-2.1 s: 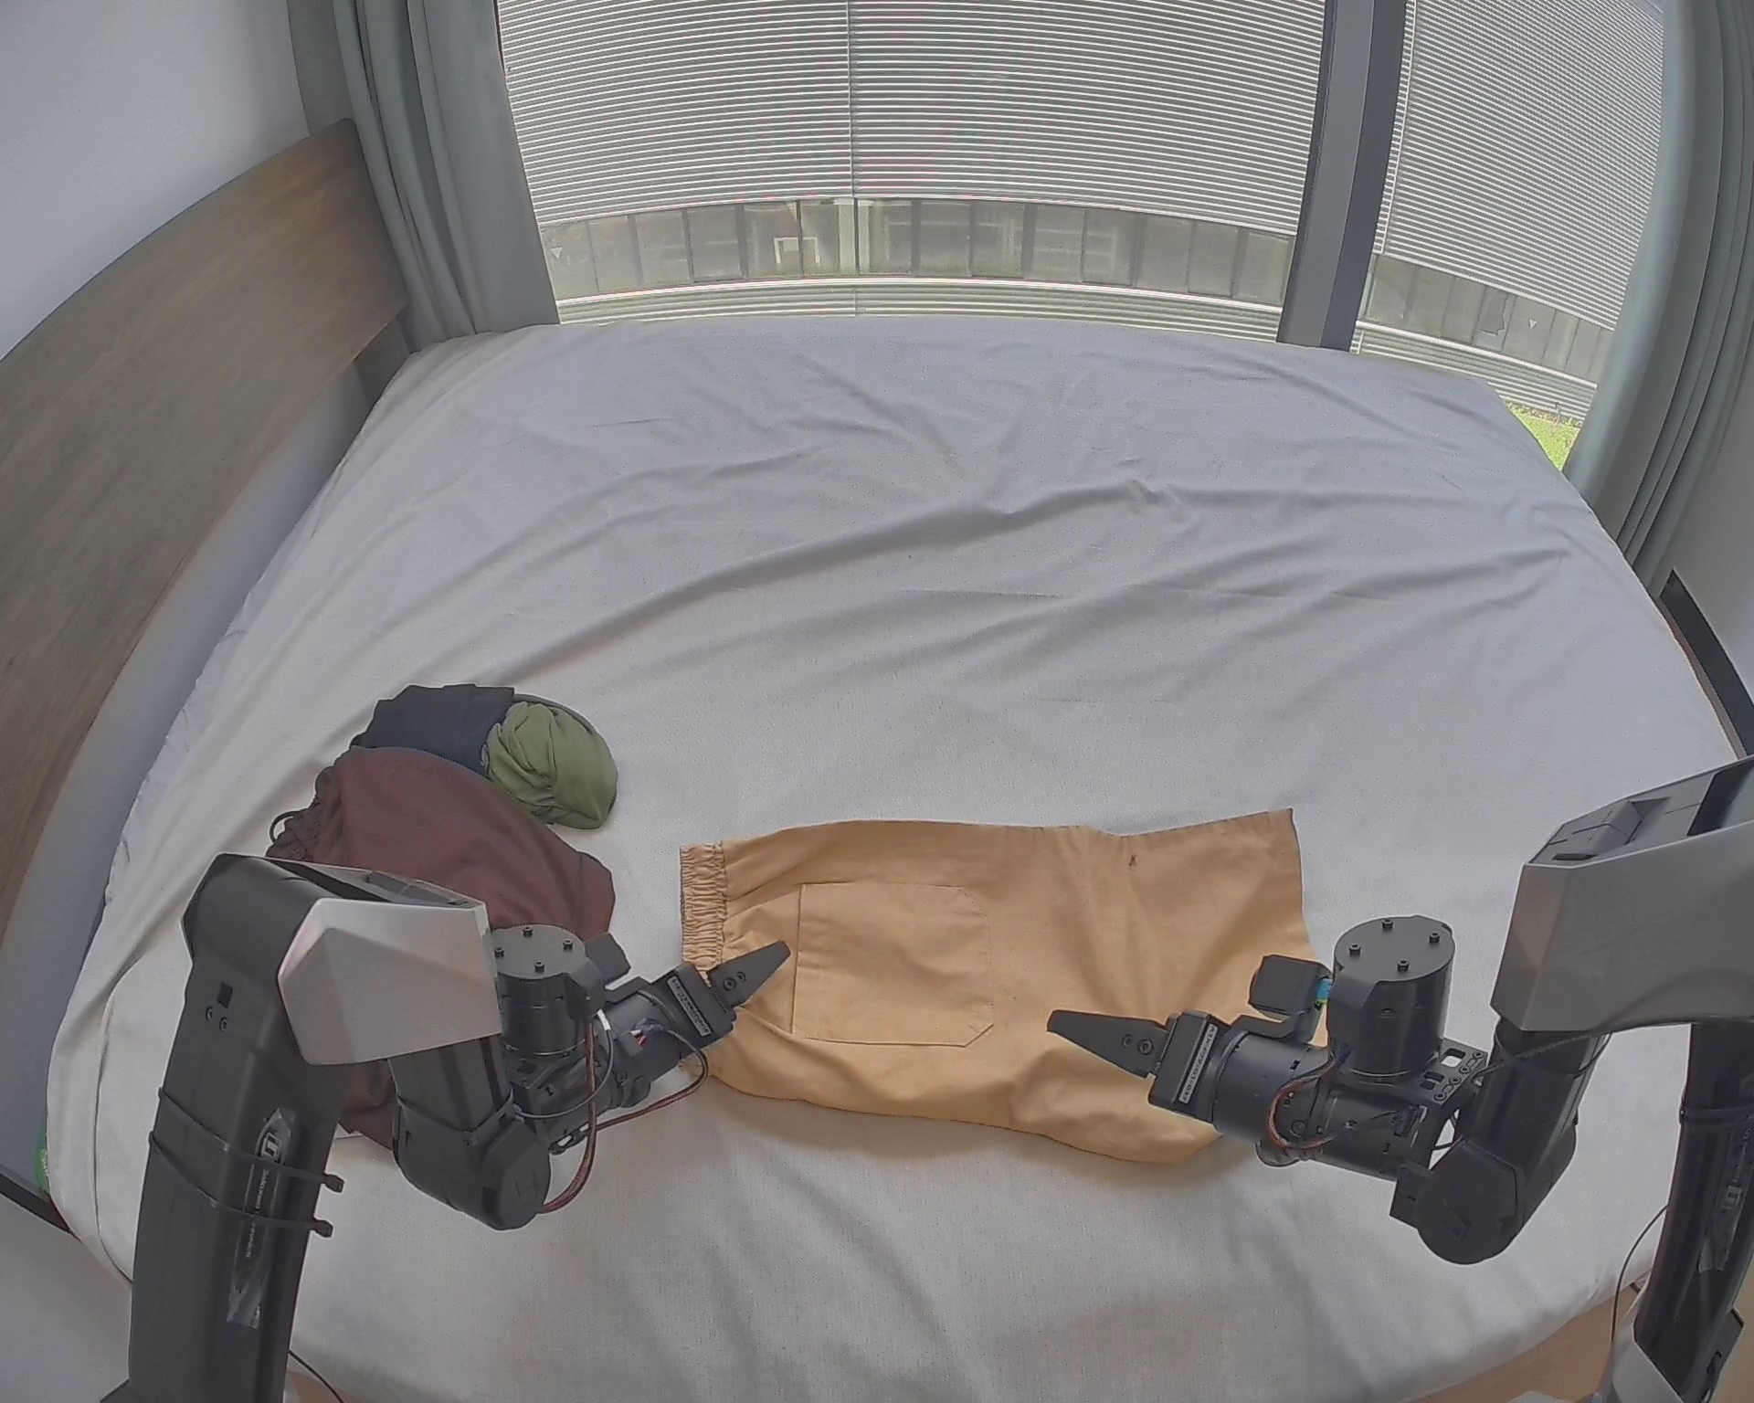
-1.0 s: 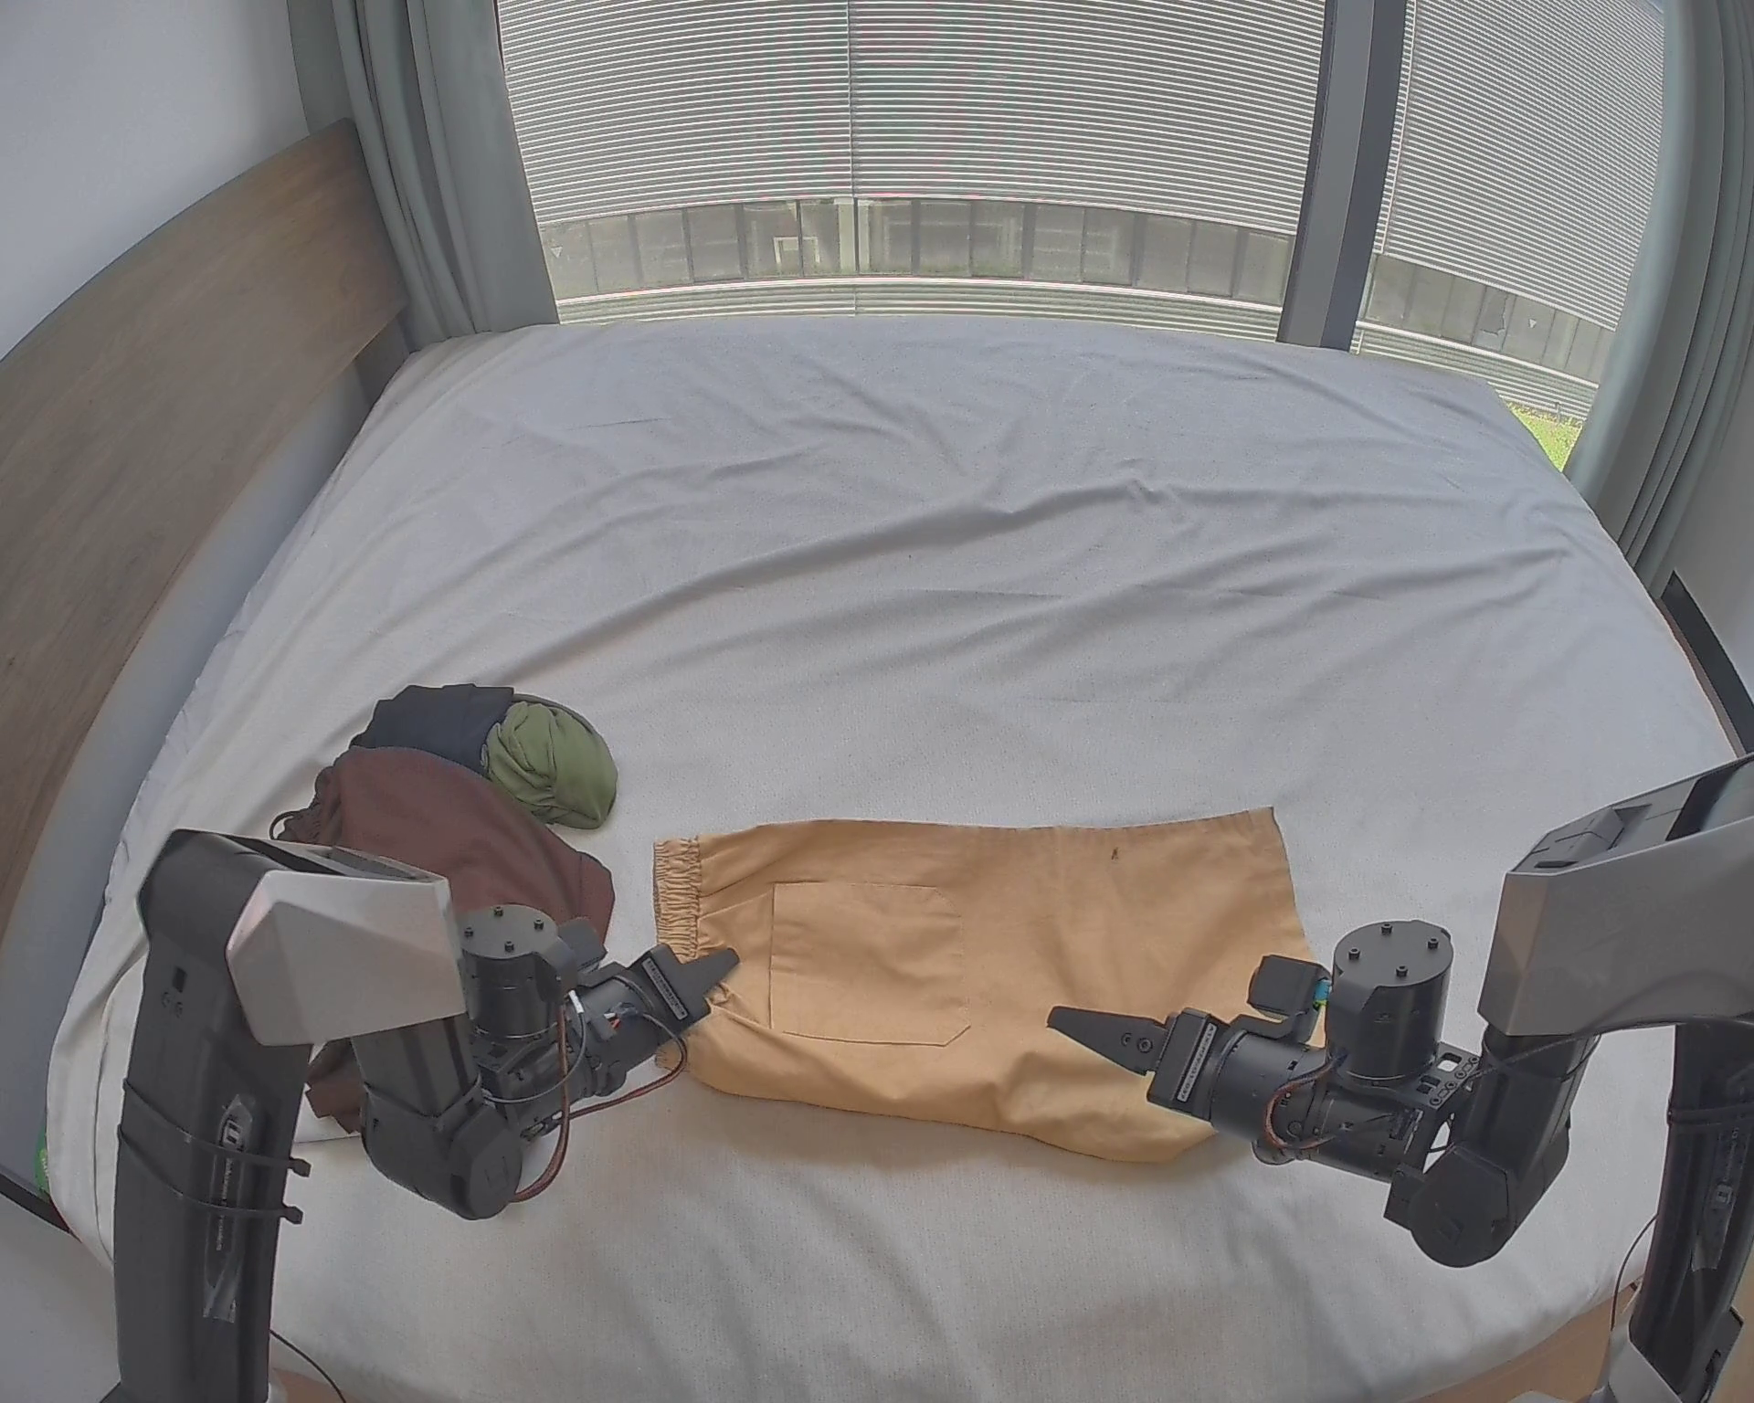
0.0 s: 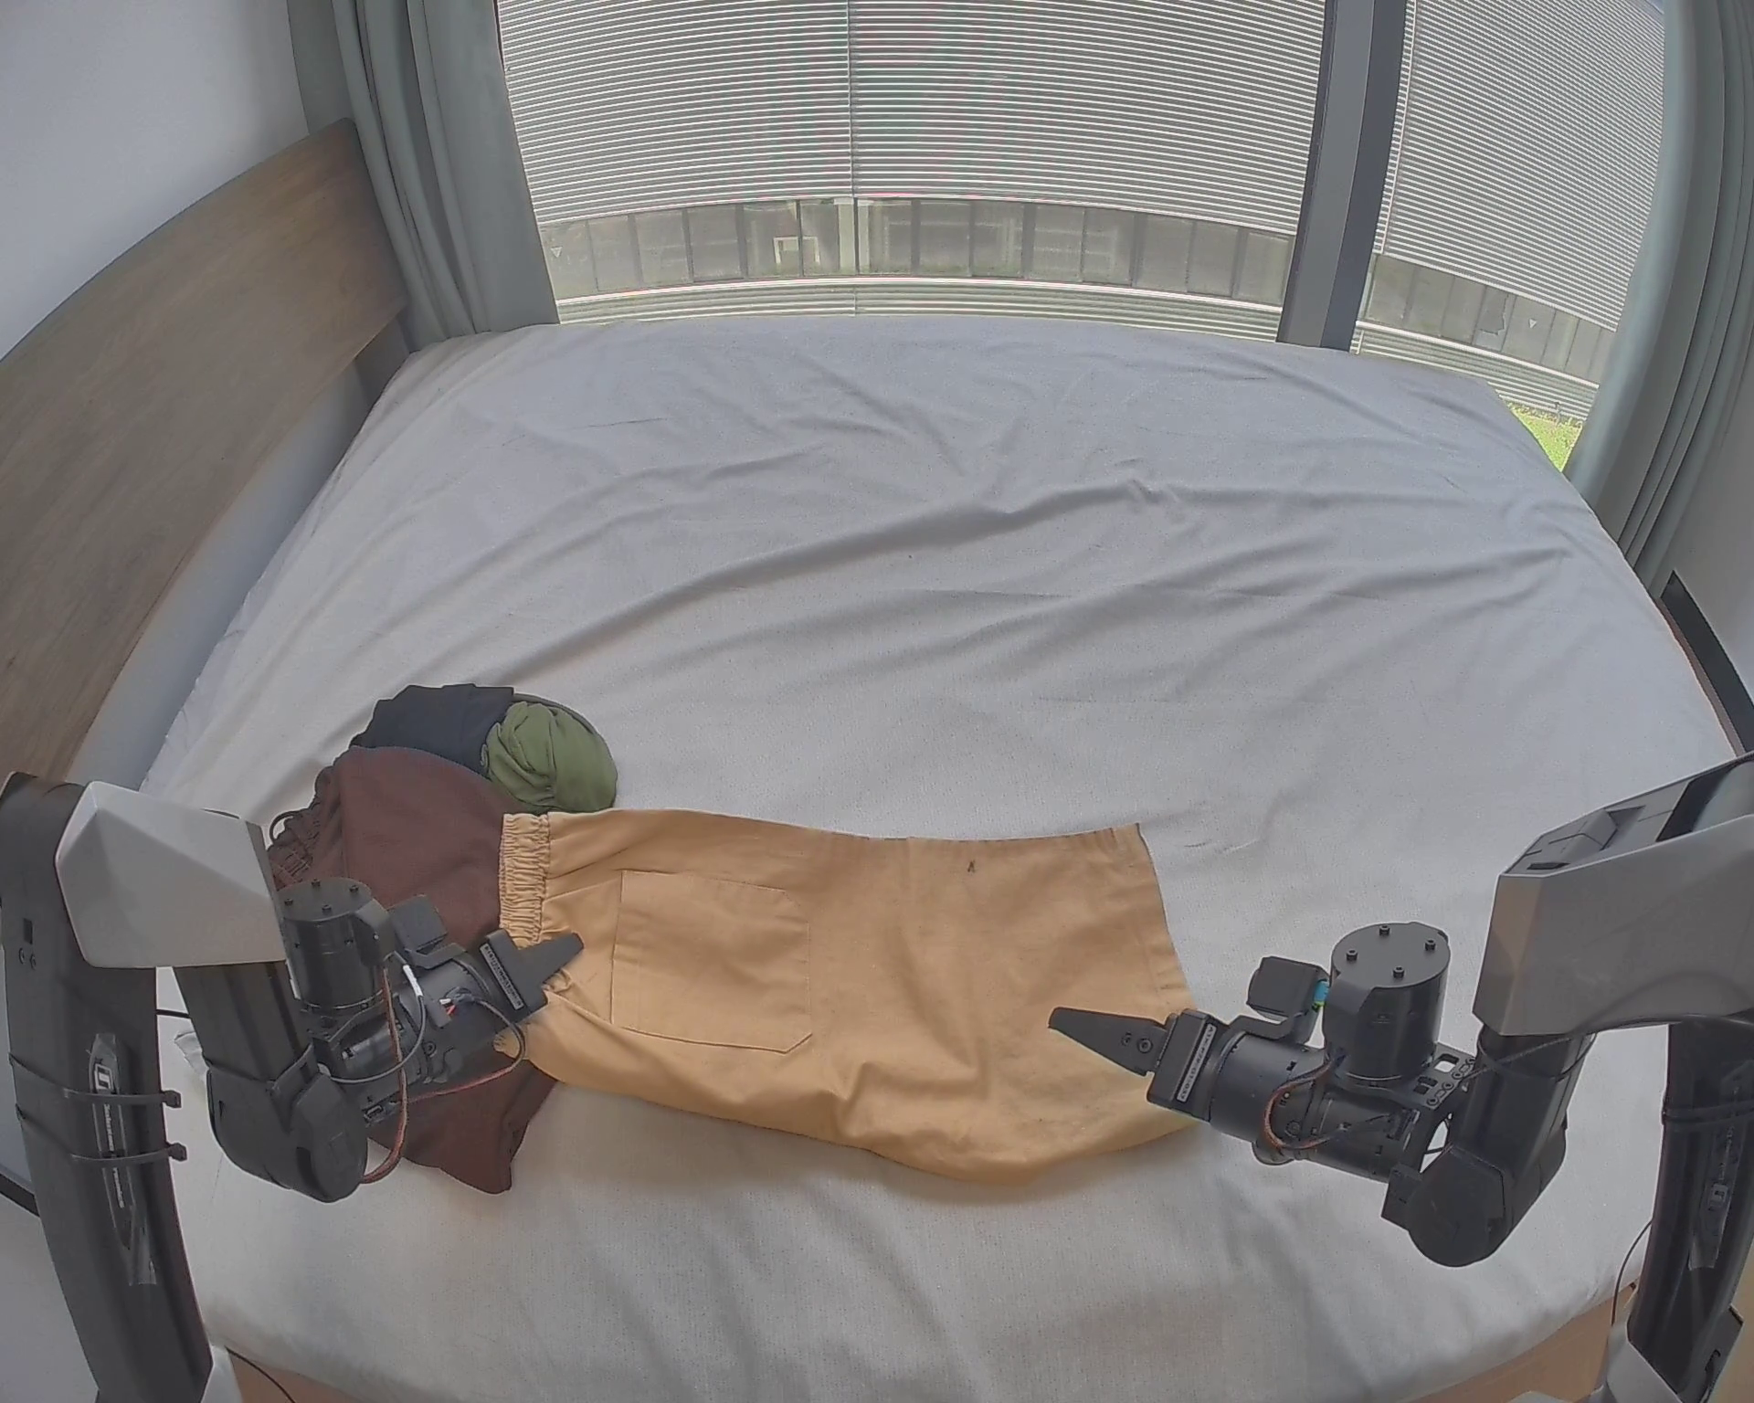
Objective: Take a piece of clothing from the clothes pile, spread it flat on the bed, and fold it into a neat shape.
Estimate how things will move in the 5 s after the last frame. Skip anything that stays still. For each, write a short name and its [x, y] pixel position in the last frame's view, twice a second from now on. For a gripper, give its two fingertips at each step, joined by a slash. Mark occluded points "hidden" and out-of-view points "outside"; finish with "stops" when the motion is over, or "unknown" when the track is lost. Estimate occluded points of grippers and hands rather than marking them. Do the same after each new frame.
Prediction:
tan shorts: [852, 989] [888, 990] [944, 992] [995, 993] [1012, 997] [1029, 1001] [1039, 1010] stops
robot's left gripper: [566, 944]/[574, 939] [642, 928]/[651, 924] [773, 913]/[783, 909] [903, 907]/[914, 904] [996, 922]/[1007, 919] [1042, 924]/[1053, 921] [1023, 935]/[1106, 911] [959, 932]/[1051, 910] [804, 944]/[894, 921] [592, 930]/[675, 961] [558, 965]/[646, 1025]
robot's right gripper: [1059, 1008]/[1137, 1043] [1060, 1003]/[1136, 1037] [1109, 961]/[1179, 999] [1195, 876]/[1257, 920] [1220, 855]/[1278, 902] [1227, 849]/[1284, 897] [1227, 849]/[1284, 897] [1217, 871]/[1276, 917] [1196, 903]/[1257, 946] [1180, 947]/[1248, 979] [1184, 1042]/[1262, 1060]

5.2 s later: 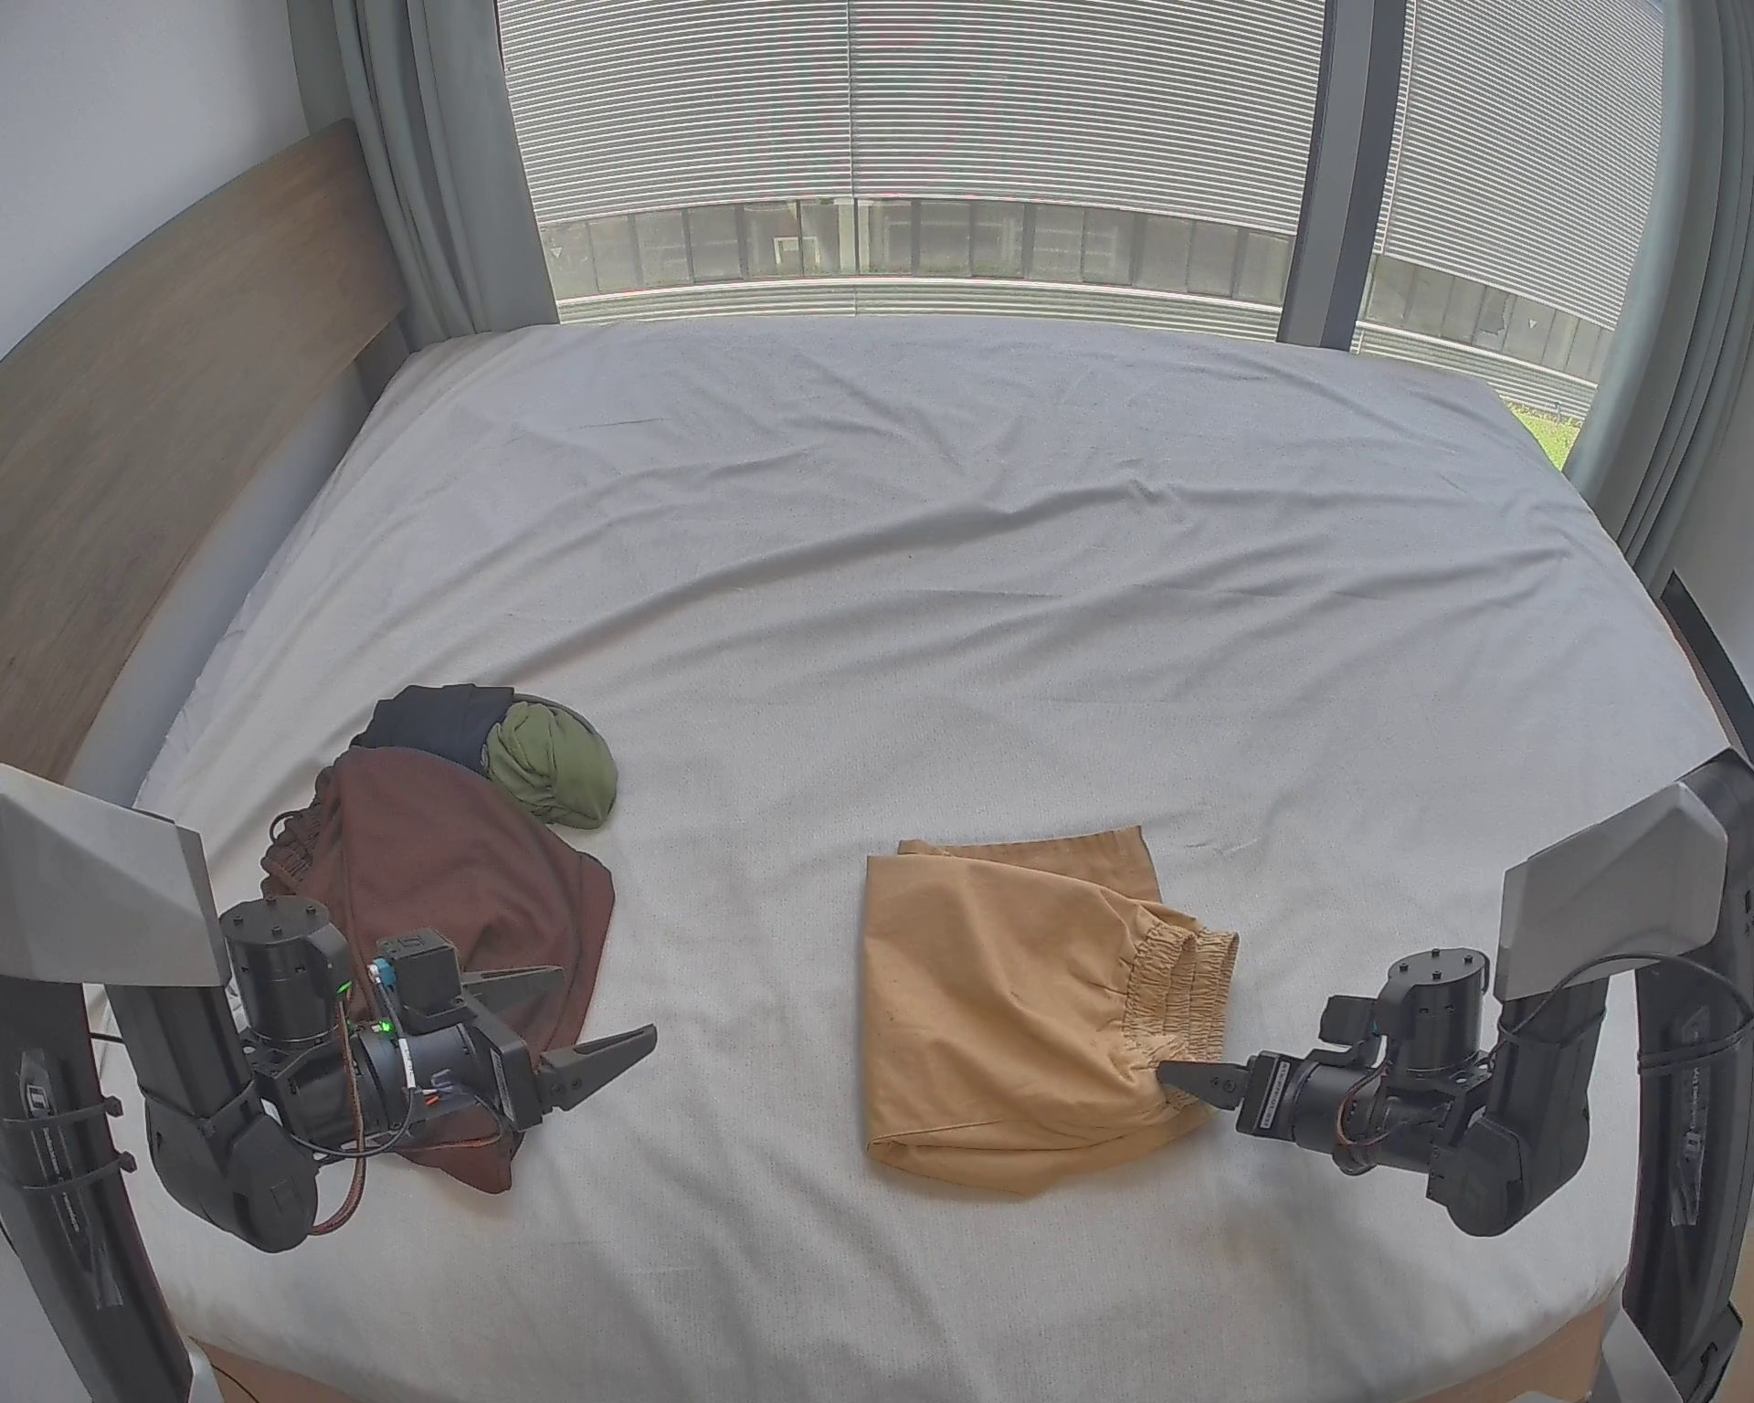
tan shorts: [1039, 1014] [1039, 1014] [1038, 1014] [1036, 1014] [1035, 1014] [1027, 1004] [1018, 960] [1020, 888] [984, 798] [955, 744] [919, 707]
robot's right gripper: [1168, 1062]/[1246, 1079] [1122, 1052]/[1198, 1075] [1116, 1050]/[1189, 1077] [1100, 1030]/[1171, 1062] [1112, 1034]/[1150, 1051] [1115, 1034]/[1134, 1042] [1097, 935]/[1113, 942] [1079, 813]/[1095, 822] [1032, 692]/[1049, 705] [1005, 652]/[1023, 666] [962, 610]/[980, 625]

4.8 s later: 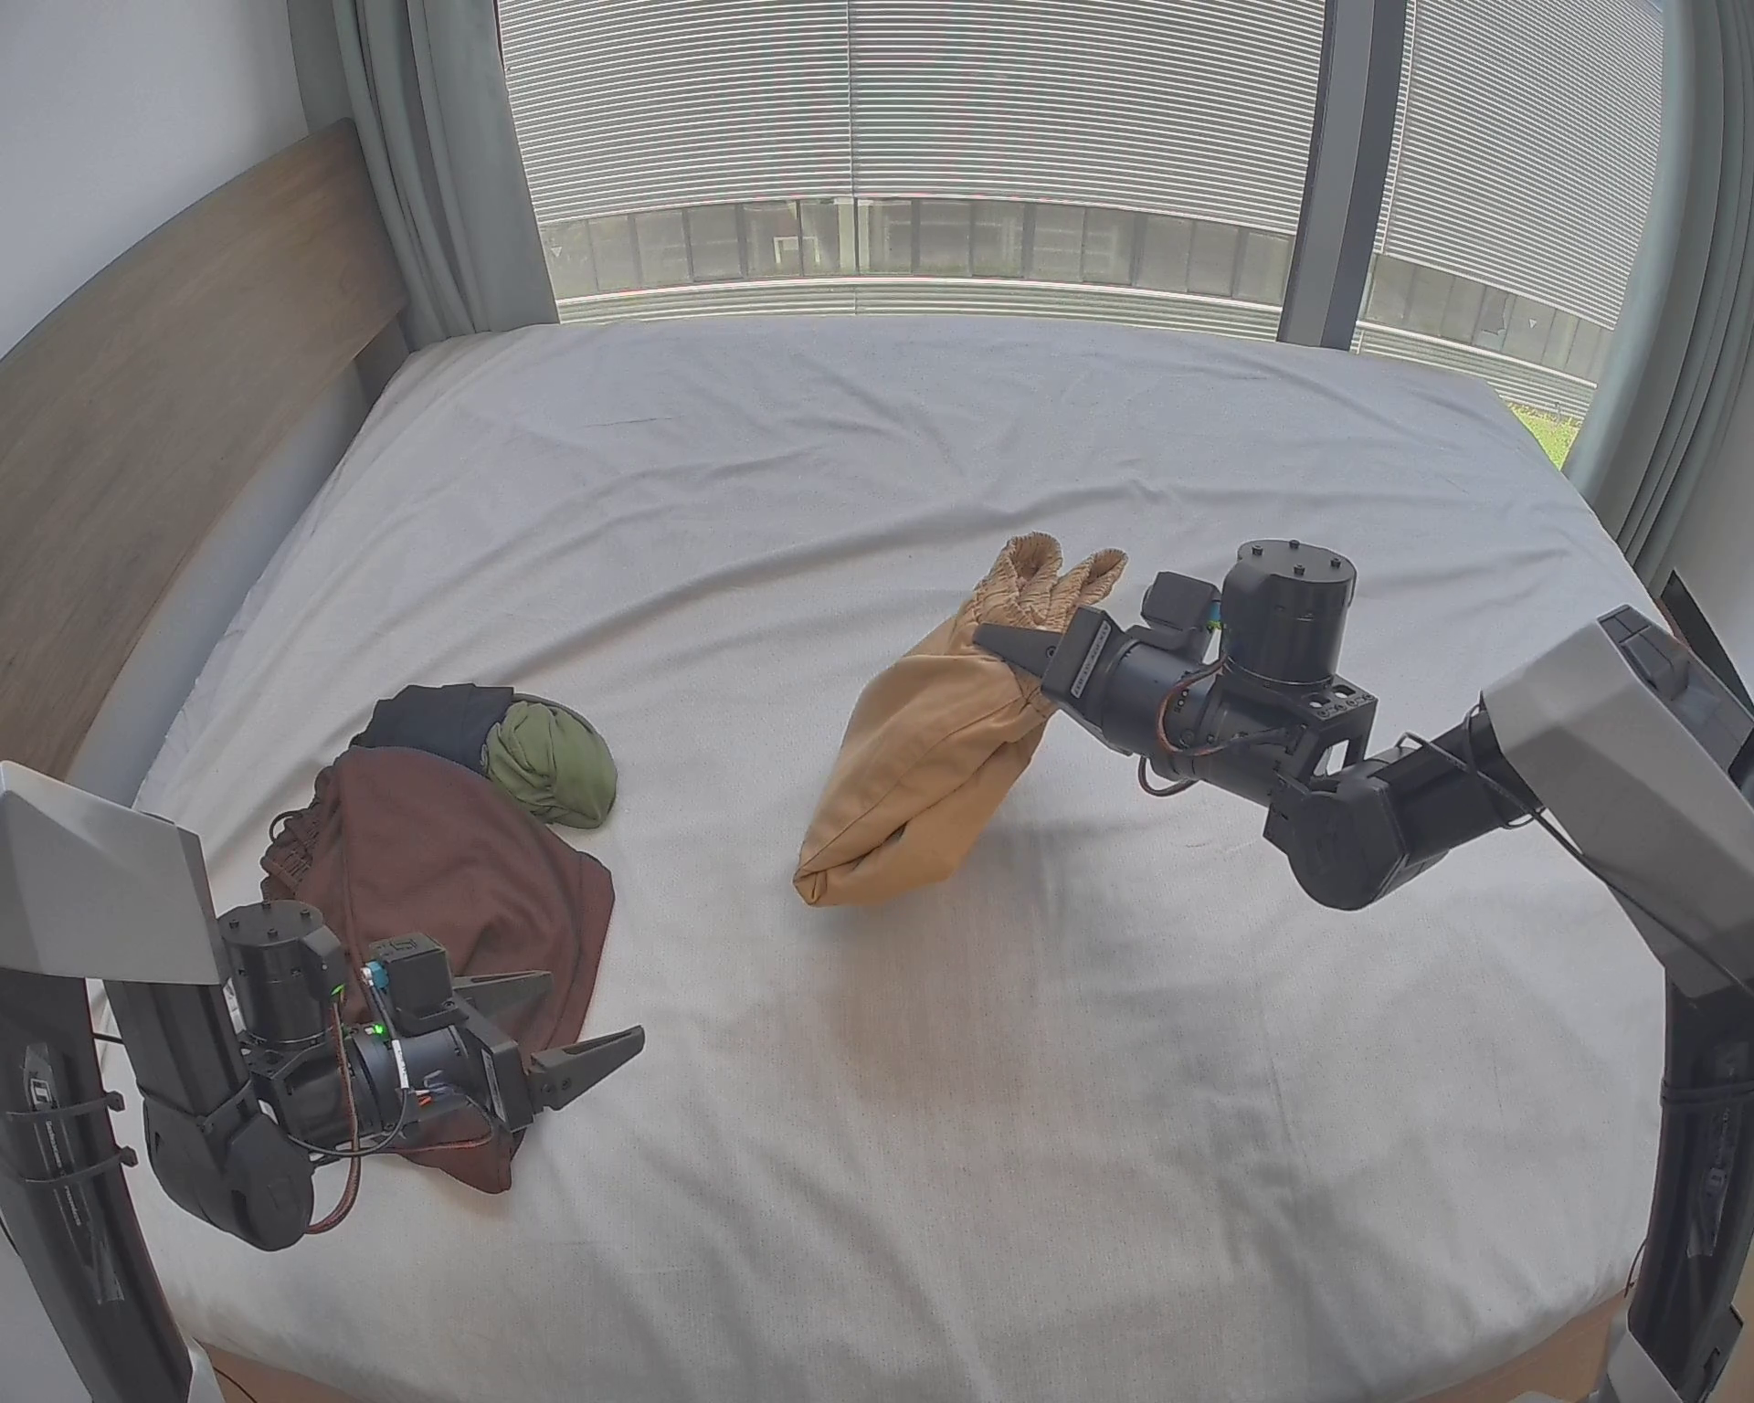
tan shorts: [940, 729] [897, 705] [895, 787] [917, 805] [927, 811] stops
robot's left gripper: [550, 976]/[637, 1033] [543, 974]/[630, 1031] [538, 969]/[624, 1025] [535, 965]/[622, 1020] [533, 960]/[620, 1016] [528, 955]/[614, 1009] [520, 948]/[606, 1000] [510, 941]/[595, 992] [512, 928]/[594, 972] [519, 834]/[594, 882] [484, 904]/[575, 1033]
robot's right gripper: [984, 630]/[1002, 644] [925, 598]/[943, 612] [952, 738]/[970, 750] [995, 805]/[1013, 815] [1008, 806]/[1083, 840] [1082, 683]/[1156, 727] [943, 717]/[1026, 751] [939, 801]/[1021, 828] [979, 769]/[1063, 801] [1113, 695]/[1210, 719] [1491, 744]/[1551, 742]

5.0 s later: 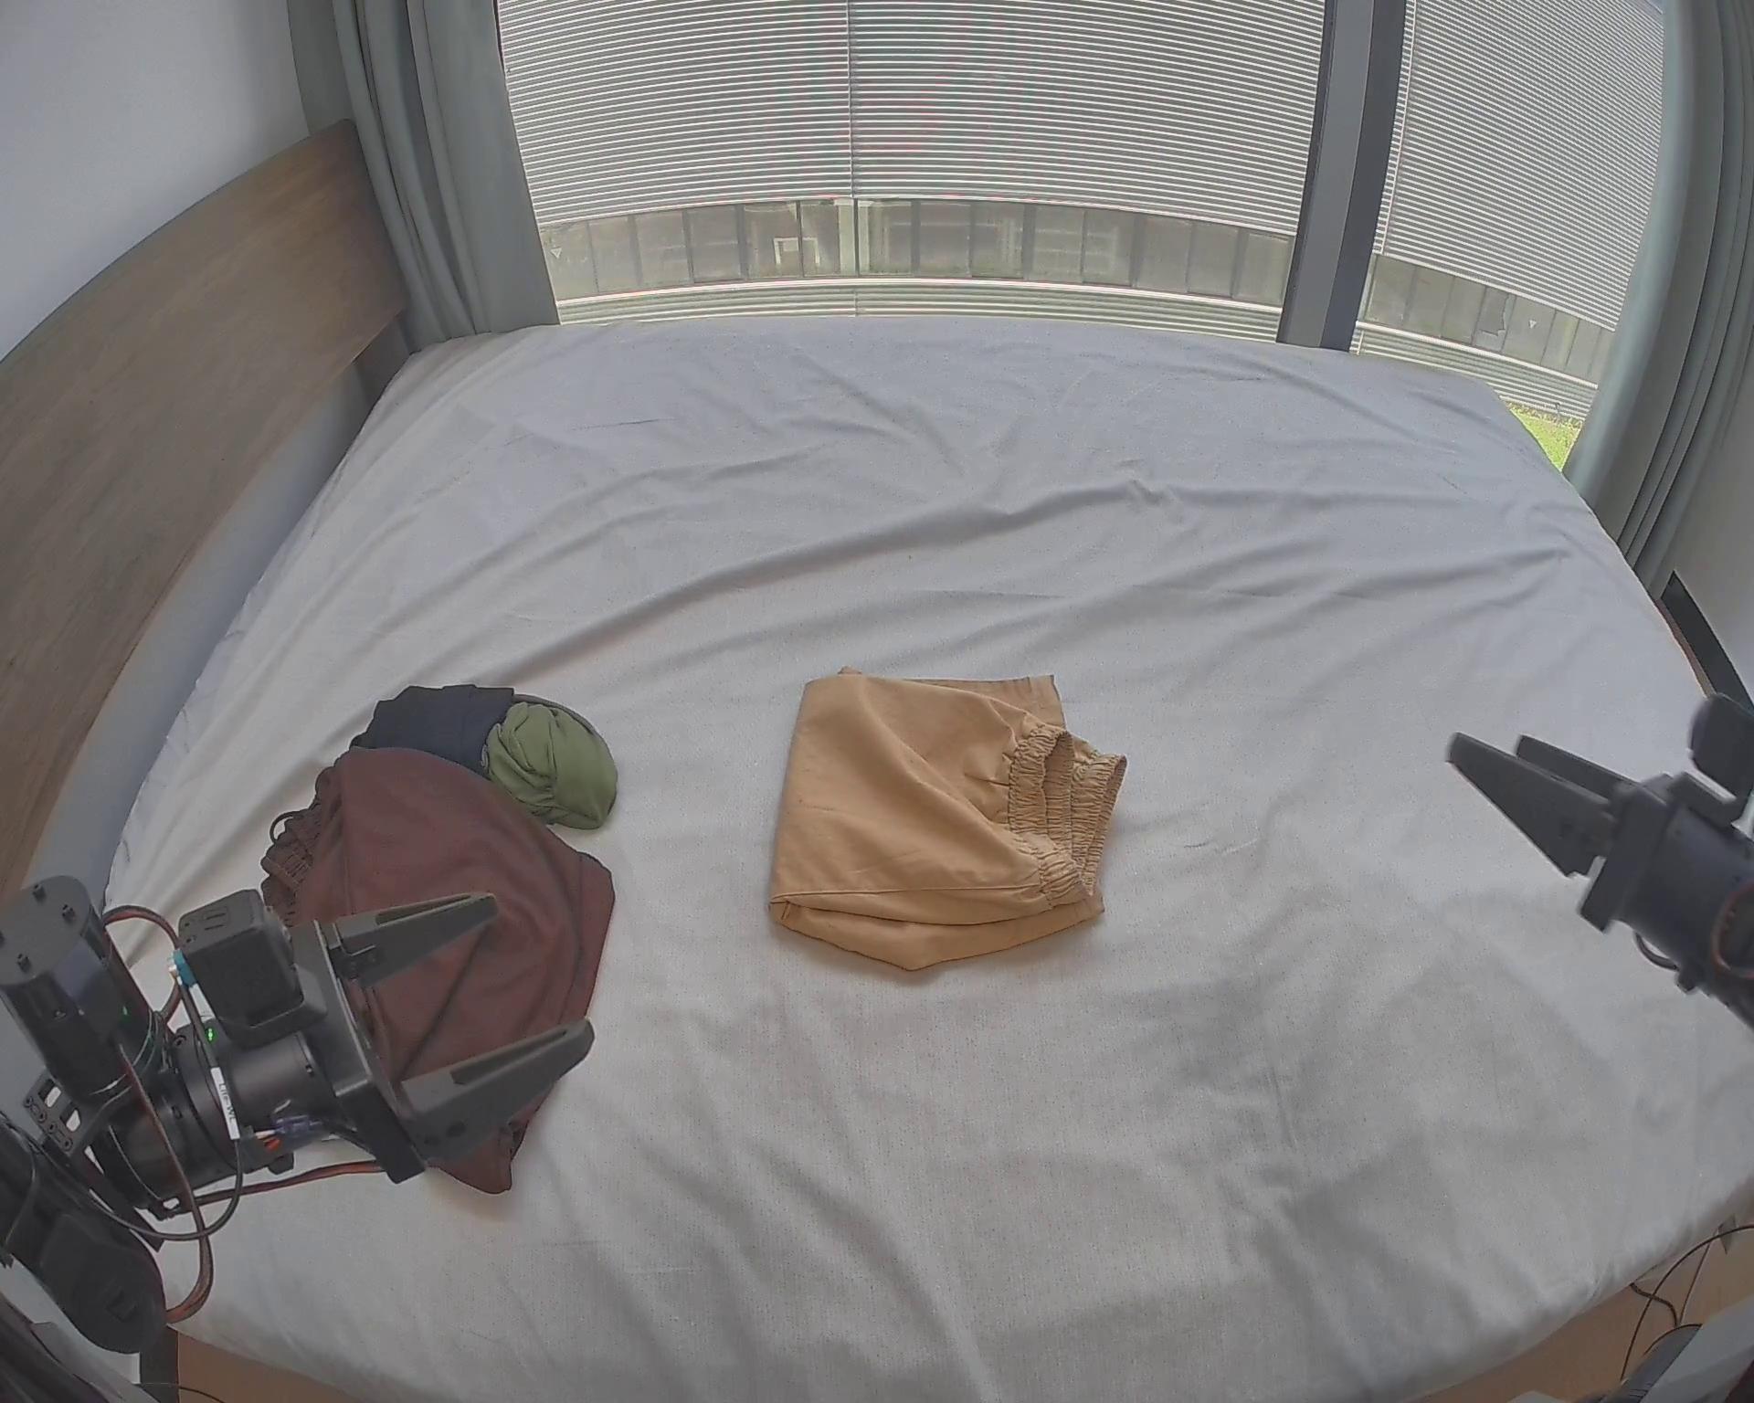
robot's left gripper: [490, 900]/[580, 1025] [372, 931]/[464, 1086] [247, 1111]/[350, 1321] [104, 1139]/[230, 1312] [52, 1151]/[171, 1215] [70, 1156]/[199, 1243] [49, 1155]/[173, 1220] [79, 1172]/[198, 1243] [65, 1172]/[178, 1225] [79, 1173]/[203, 1246] [78, 1173]/[203, 1245]
robot's right gripper: [1450, 734]/[1516, 736] [1702, 979]/[1732, 925] [1725, 1121]/outside [1671, 1162]/[1741, 1095] [1690, 1134]/outside [1688, 1136]/outside [1672, 1151]/outside stops

